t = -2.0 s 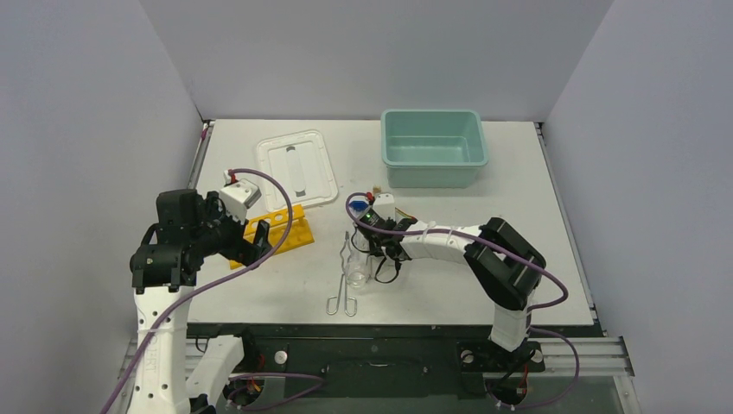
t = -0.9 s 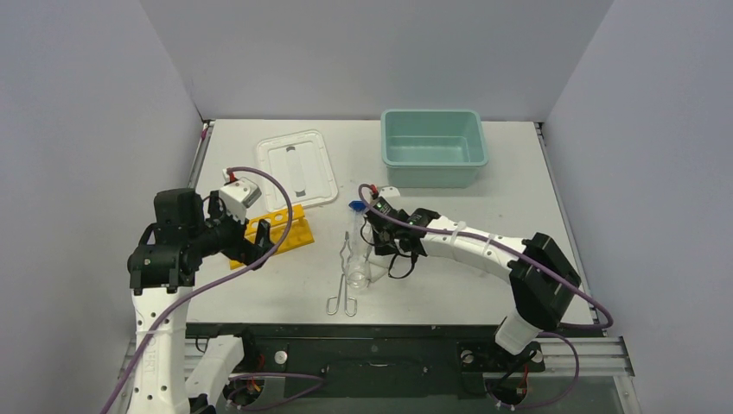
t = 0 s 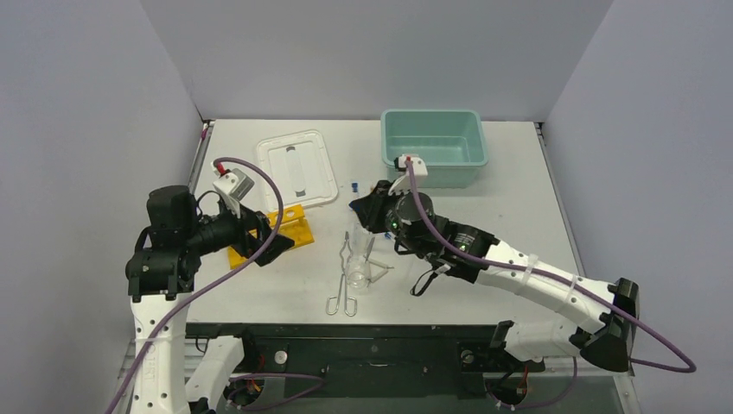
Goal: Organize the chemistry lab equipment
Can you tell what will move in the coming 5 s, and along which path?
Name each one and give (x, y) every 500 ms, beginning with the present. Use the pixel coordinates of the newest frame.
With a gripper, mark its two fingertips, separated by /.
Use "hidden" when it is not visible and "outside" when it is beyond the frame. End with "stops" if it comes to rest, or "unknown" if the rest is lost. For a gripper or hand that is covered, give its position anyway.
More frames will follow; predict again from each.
blue-capped test tube 1: (356, 200) (315, 215) (289, 223) (293, 212) (290, 208) (286, 213) (286, 215) (284, 226) (285, 229) (300, 232) (355, 235)
robot's left gripper: (271, 222)/(293, 241) (280, 223)/(297, 242) (282, 226)/(298, 247) (283, 236)/(299, 260) (282, 229)/(297, 248) (285, 225)/(294, 235) (287, 232)/(292, 237) (281, 240)/(283, 241) (279, 243)/(280, 245) (278, 248)/(279, 250) (278, 250)/(279, 252)
robot's right gripper: (353, 205)/(355, 205) (289, 231)/(290, 230) (287, 231)/(289, 230) (295, 209)/(296, 209) (289, 212)/(291, 212) (284, 219)/(285, 219) (282, 224)/(283, 224) (294, 212)/(303, 212) (291, 226)/(301, 224) (288, 231)/(296, 230) (287, 232)/(288, 232)

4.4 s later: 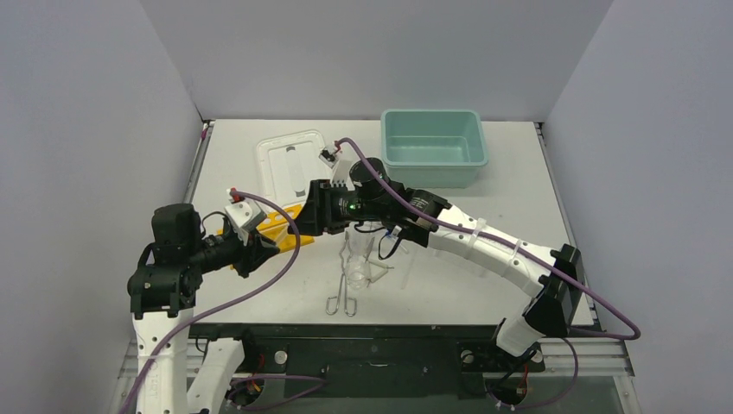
blue-capped test tube 1: (286, 231) (341, 234) (396, 237) (443, 239) (453, 236) hidden hidden hidden hidden hidden hidden
robot's left gripper: (278, 246)/(279, 248) (278, 249)/(279, 251) (266, 236)/(288, 262) (259, 233)/(285, 251) (256, 233)/(283, 250) (255, 233)/(282, 250) (253, 233)/(281, 250) (252, 233)/(280, 250) (246, 228)/(276, 245) (217, 211)/(254, 221) (203, 222)/(240, 226)
robot's right gripper: (290, 232)/(298, 230) (287, 233)/(290, 233) (313, 222)/(314, 222) (452, 221)/(453, 222) (468, 237)/(470, 237) (459, 232)/(460, 233) (457, 236)/(458, 236) (455, 241)/(457, 242) (452, 242)/(456, 242) (447, 238)/(461, 241) (448, 231)/(466, 235)

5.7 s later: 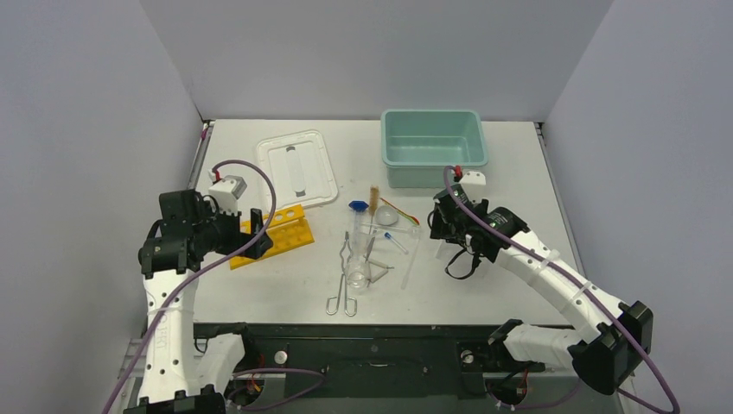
blue-capped test tube 2: (396, 242) (396, 242) (396, 242) hidden hidden hidden hidden (363, 230) (332, 214) (304, 213) (283, 220)
robot's left gripper: (242, 236)/(272, 242) (241, 233)/(271, 241) (241, 232)/(272, 241) (240, 233)/(271, 244) (239, 233)/(270, 244) (239, 233)/(269, 245) (237, 233)/(268, 245) (249, 227)/(277, 242) (277, 232)/(296, 256) (281, 232)/(297, 253) (282, 232)/(293, 245)
robot's right gripper: (438, 230)/(458, 233) (425, 230)/(446, 232) (402, 238)/(422, 237) (395, 251)/(409, 250) (392, 248)/(405, 247) (393, 247)/(398, 246) (399, 252)/(401, 252) (380, 239)/(382, 239) (327, 222)/(328, 222) (293, 230)/(295, 230) (280, 234)/(282, 234)

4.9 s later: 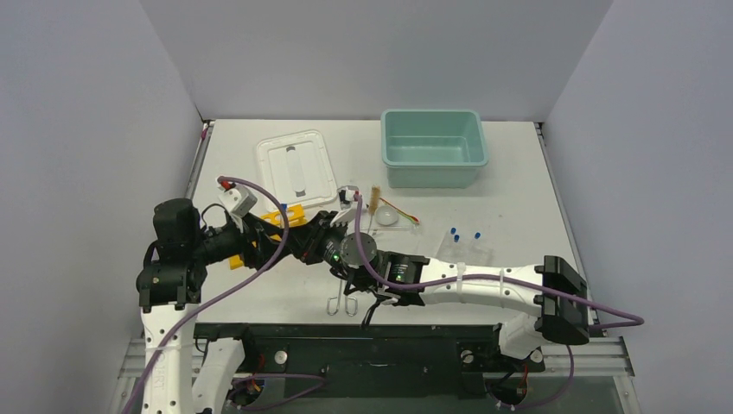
blue-capped test tube 2: (283, 220) (283, 222) (282, 224) (285, 231) (287, 237) (287, 238) (288, 242) (289, 247) (399, 245) hidden hidden
robot's left gripper: (282, 231)/(294, 246) (287, 242)/(289, 244) (284, 243)/(286, 244) (283, 248)/(284, 250) (283, 253)/(284, 255) (282, 256)/(284, 258) (282, 256)/(283, 258) (281, 258)/(283, 260) (263, 237)/(287, 263) (255, 230)/(282, 250) (255, 229)/(281, 248)
robot's right gripper: (281, 234)/(282, 234) (280, 236)/(282, 236) (293, 244)/(303, 243) (301, 216)/(314, 215) (290, 226)/(302, 224) (291, 230)/(291, 230) (296, 238)/(301, 237) (291, 236)/(292, 236) (380, 227)/(381, 228) (491, 236)/(492, 237) (488, 246)/(489, 247)

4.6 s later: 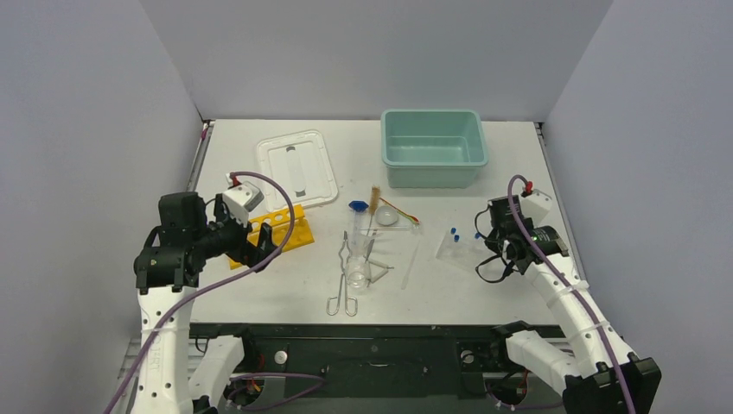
clear tube rack: (464, 248) (464, 248) (464, 248) (464, 248) (464, 248) (464, 248) (464, 248) (464, 249) (466, 252) (472, 254) (490, 257)
blue-capped test tube 4: (474, 242) hidden hidden hidden hidden hidden hidden hidden (476, 247) (482, 248) (501, 250)
robot's right gripper: (495, 244)/(496, 244) (483, 244)/(484, 245) (478, 241)/(479, 242) (475, 241)/(476, 242) (470, 242)/(471, 243) (474, 249)/(476, 250) (472, 250)/(475, 251) (471, 244)/(476, 246) (412, 270)/(416, 271) (422, 258)/(424, 259) (451, 251)/(453, 252)

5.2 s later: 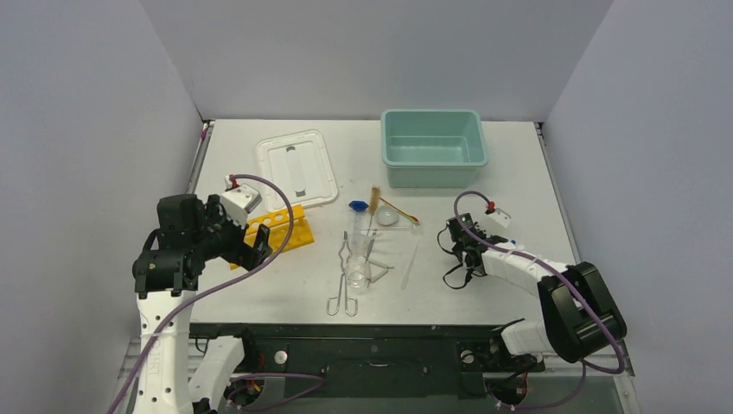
small clear beaker: (362, 239) (362, 239) (362, 239) (362, 239) (362, 239) (362, 239) (362, 239) (362, 239) (362, 239) (391, 196) (428, 140)
robot's right gripper: (464, 251)/(465, 252) (444, 211)/(452, 216) (451, 147)/(461, 150) (457, 162)/(462, 164) (443, 175)/(447, 177) (426, 182)/(441, 186) (371, 238)/(387, 239) (363, 238)/(375, 240) (369, 230)/(369, 230) (383, 201)/(384, 201) (447, 130)/(450, 132)

